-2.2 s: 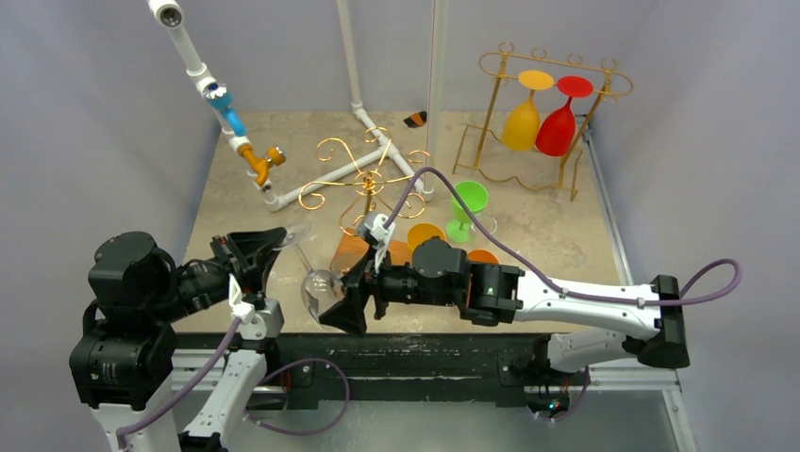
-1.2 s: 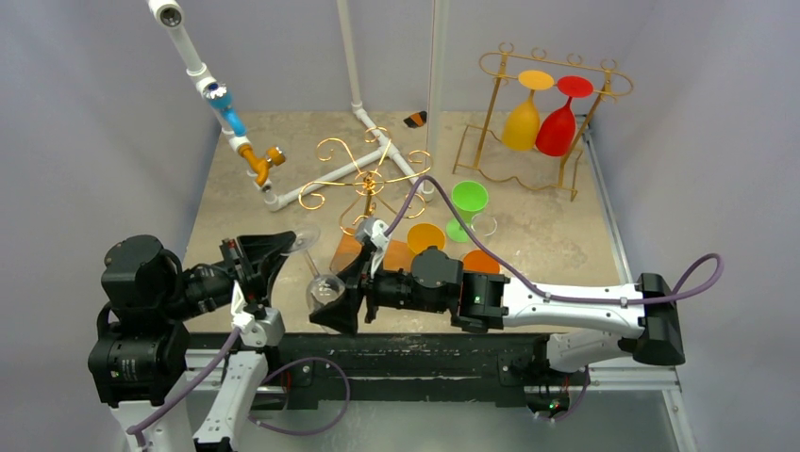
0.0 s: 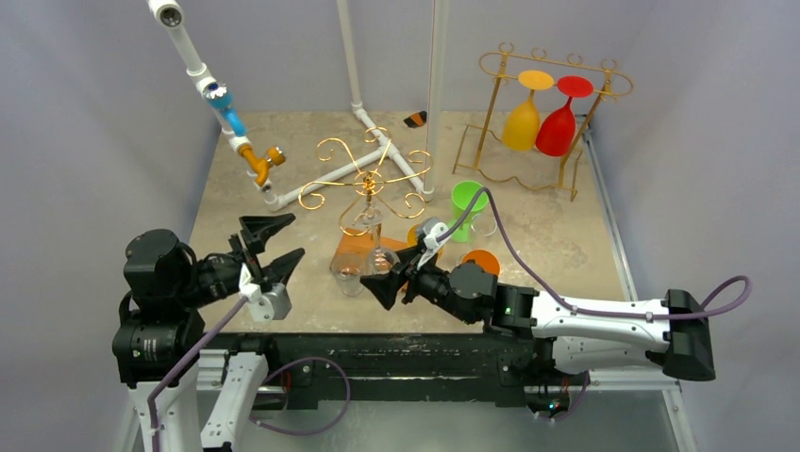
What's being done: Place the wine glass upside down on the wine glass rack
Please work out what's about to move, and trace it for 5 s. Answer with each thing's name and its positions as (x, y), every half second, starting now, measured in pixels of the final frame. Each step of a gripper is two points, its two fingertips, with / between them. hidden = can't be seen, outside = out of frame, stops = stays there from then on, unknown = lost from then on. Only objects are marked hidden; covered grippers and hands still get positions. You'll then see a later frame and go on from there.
clear wine glass: (379, 248) (371, 239) (363, 240) stops
robot's left gripper: (294, 215)/(304, 247) (298, 212)/(305, 234) (301, 207)/(306, 220) (302, 200)/(305, 211) (301, 196)/(305, 208) (300, 197)/(304, 209) (300, 197)/(304, 210) (286, 181)/(304, 225) (274, 174)/(303, 219) (282, 179)/(305, 217) (294, 186)/(306, 218)
robot's right gripper: (363, 275)/(386, 254) (356, 266)/(379, 246) (350, 267)/(373, 246) (345, 274)/(368, 250) (355, 279)/(377, 254) (353, 272)/(382, 246) (365, 270)/(395, 244) (406, 257)/(440, 245) (427, 263)/(461, 257) (412, 252)/(436, 245) (422, 252)/(442, 250)

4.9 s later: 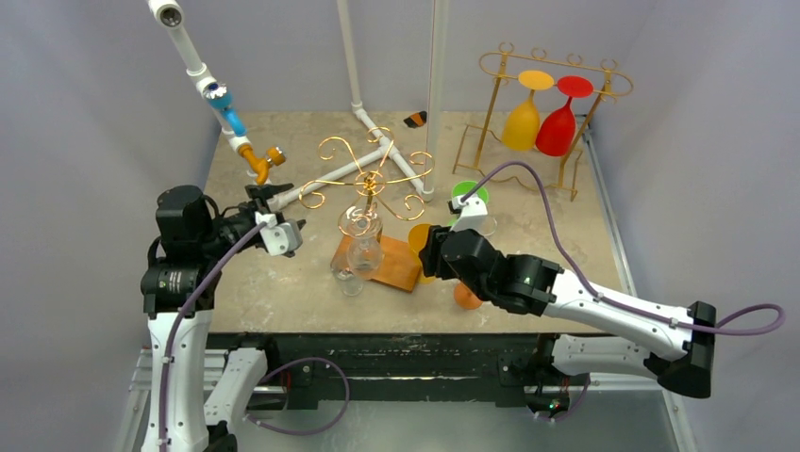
yellow wine glass: (425, 248) (425, 248) (425, 248) (425, 248) (425, 248) (429, 250) (433, 253) (437, 253) (441, 251) (444, 247) (447, 243)
robot's left gripper: (293, 185)/(305, 218) (299, 191)/(307, 217) (301, 190)/(307, 215) (302, 189)/(306, 206) (301, 192)/(305, 207) (305, 192)/(308, 206) (308, 195)/(308, 198) (309, 194)/(309, 197) (309, 195)/(310, 198) (307, 188)/(311, 218) (290, 186)/(300, 228)
robot's right gripper: (420, 252)/(441, 249) (433, 247)/(448, 248) (433, 242)/(449, 245) (442, 241)/(455, 243) (440, 241)/(450, 242) (446, 242)/(450, 243) (452, 244)/(455, 244) (457, 239)/(460, 239) (462, 239)/(465, 239) (455, 235)/(458, 235) (468, 231)/(471, 231)

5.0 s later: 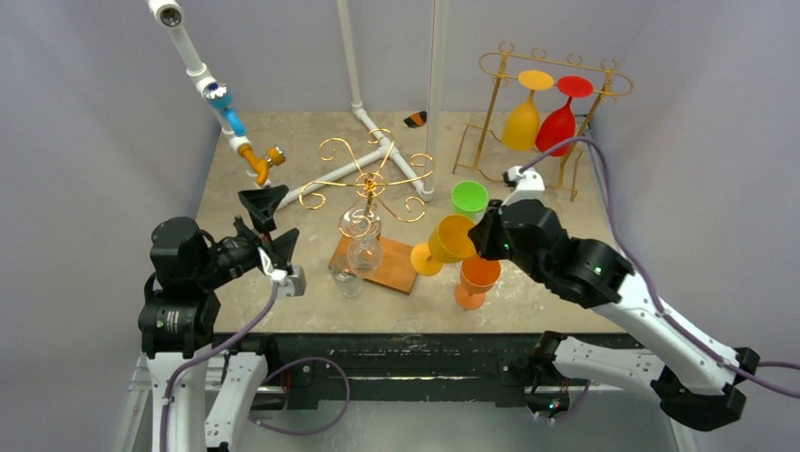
yellow wine glass: (448, 242) (458, 226) (449, 206) (411, 192) (372, 178) (339, 168) (327, 187) (303, 237) (295, 242) (292, 244) (299, 245)
robot's left gripper: (287, 187)/(299, 229) (267, 180)/(299, 233) (302, 163)/(322, 212) (303, 134)/(321, 168) (308, 128)/(312, 134) (308, 120)/(309, 122) (287, 104)/(289, 107) (276, 166)/(279, 170) (281, 193)/(283, 197) (284, 195)/(286, 199) (284, 199)/(286, 203)
robot's right gripper: (471, 230)/(474, 230) (511, 223)/(514, 223) (467, 165)/(469, 164) (434, 125)/(436, 124) (386, 137)/(388, 135) (379, 149)/(382, 146) (379, 192)/(412, 159) (408, 201)/(430, 161) (316, 250)/(335, 211) (297, 274)/(310, 229) (272, 289)/(287, 245)

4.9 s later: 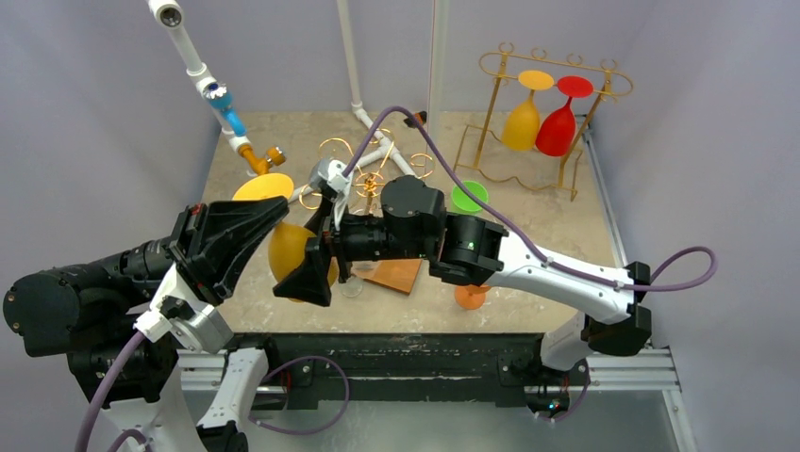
yellow wine glass: (294, 245) (319, 242) (429, 194) (447, 203) (432, 211) (420, 218) (416, 223) (413, 227) (414, 228) stops
robot's left gripper: (284, 199)/(286, 203) (277, 186)/(295, 223) (262, 157)/(300, 227) (264, 145)/(300, 214) (268, 147)/(301, 211) (279, 166)/(295, 197) (287, 184)/(295, 201) (292, 194)/(298, 209) stops
robot's right gripper: (274, 288)/(289, 244) (298, 282)/(311, 246) (399, 216)/(423, 190) (424, 224)/(452, 206) (412, 235)/(438, 217) (406, 242)/(430, 223) (402, 249)/(424, 227) (399, 253)/(421, 229) (401, 257)/(422, 231) (393, 254)/(414, 229) (398, 247)/(420, 225)

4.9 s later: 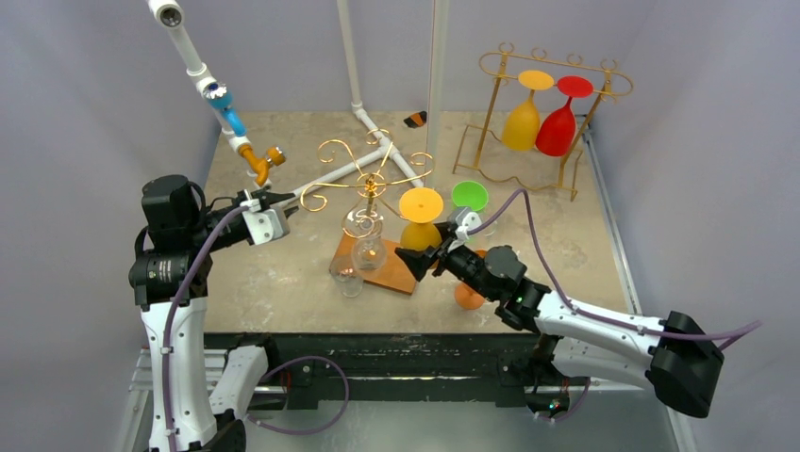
clear wine glass: (368, 243) (366, 249) (365, 247) (365, 244) (365, 243) (365, 243) (365, 245) (356, 239) (348, 233) (342, 229) (336, 224)
yellow wine glass: (420, 228) (418, 230) (417, 229) (409, 227) (410, 226) (411, 225) (414, 225) (406, 228) (398, 231) (393, 232) (387, 232)
robot's left gripper: (294, 194)/(298, 204) (294, 194)/(298, 204) (294, 195)/(298, 204) (294, 197)/(299, 210) (294, 201)/(300, 218) (297, 197)/(301, 208) (299, 194)/(302, 203) (324, 184)/(326, 192) (321, 173)/(323, 180) (325, 163)/(327, 170) (325, 159)/(329, 168)
robot's right gripper: (397, 248)/(419, 227) (396, 247)/(424, 223) (405, 245)/(432, 221) (422, 216)/(451, 187) (405, 177)/(443, 157) (409, 154)/(442, 139) (412, 153)/(434, 144) (412, 157)/(428, 150) (417, 164)/(428, 160) (423, 170)/(432, 167) (422, 175)/(427, 173)

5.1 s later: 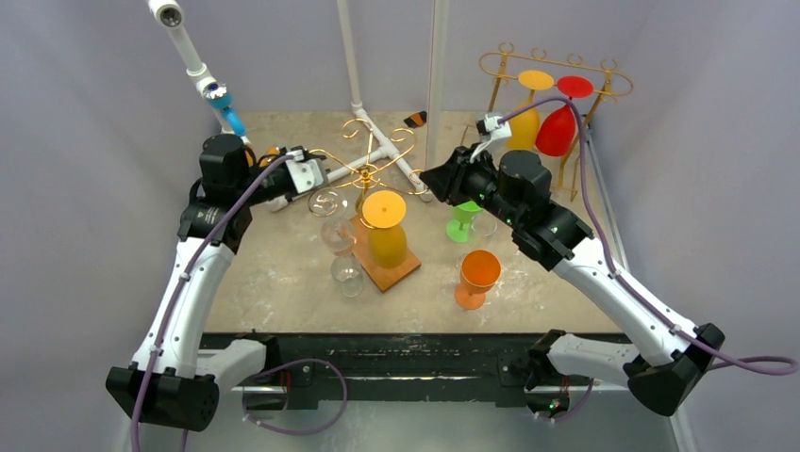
robot's left gripper: (325, 158)/(329, 169) (319, 150)/(328, 173) (311, 137)/(324, 164) (285, 157)/(310, 193) (307, 226)/(327, 247) (295, 213)/(318, 236) (298, 231)/(316, 256) (291, 226)/(310, 251) (288, 220)/(307, 246) (289, 225)/(307, 252) (289, 231)/(307, 258)
robot's right gripper: (420, 176)/(426, 174) (417, 179)/(439, 176) (426, 182)/(455, 177) (442, 185)/(478, 180) (453, 191)/(490, 188) (456, 196)/(494, 193) (431, 252)/(464, 245) (383, 295)/(408, 288) (364, 291)/(387, 291) (348, 288)/(370, 291) (351, 285)/(372, 289)

